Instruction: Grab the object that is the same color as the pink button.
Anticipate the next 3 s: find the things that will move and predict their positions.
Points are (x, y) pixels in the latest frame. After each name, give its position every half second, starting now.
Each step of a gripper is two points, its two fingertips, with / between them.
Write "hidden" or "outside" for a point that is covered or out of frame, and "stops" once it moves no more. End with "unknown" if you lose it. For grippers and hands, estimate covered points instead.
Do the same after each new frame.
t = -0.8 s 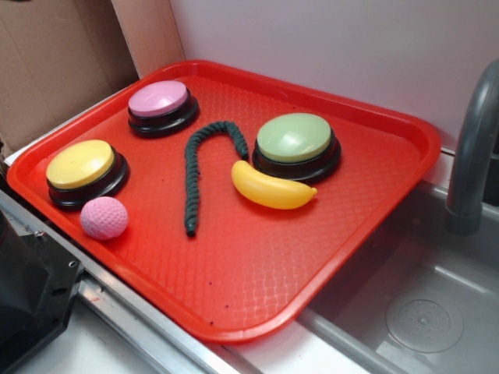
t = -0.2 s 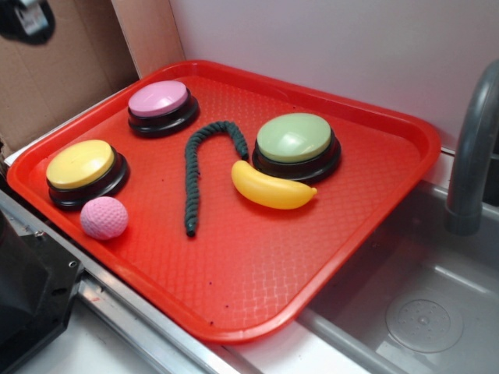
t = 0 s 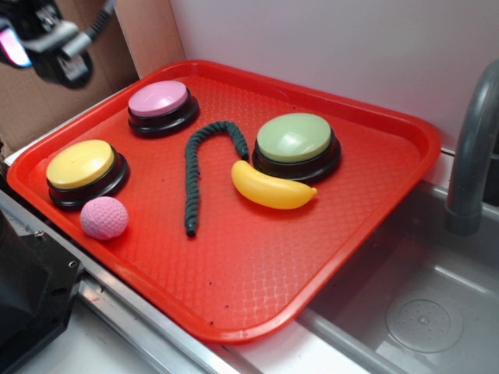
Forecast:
pink dimpled ball: (104, 218) (104, 218) (104, 218) (102, 219) (103, 219) (98, 211) (105, 118)
robot's right gripper: (31, 58)/(74, 73) (83, 134)/(131, 150) (102, 186)/(145, 202) (103, 200)/(143, 219) (108, 208)/(133, 219) (101, 199)/(120, 206) (108, 98)/(122, 101)

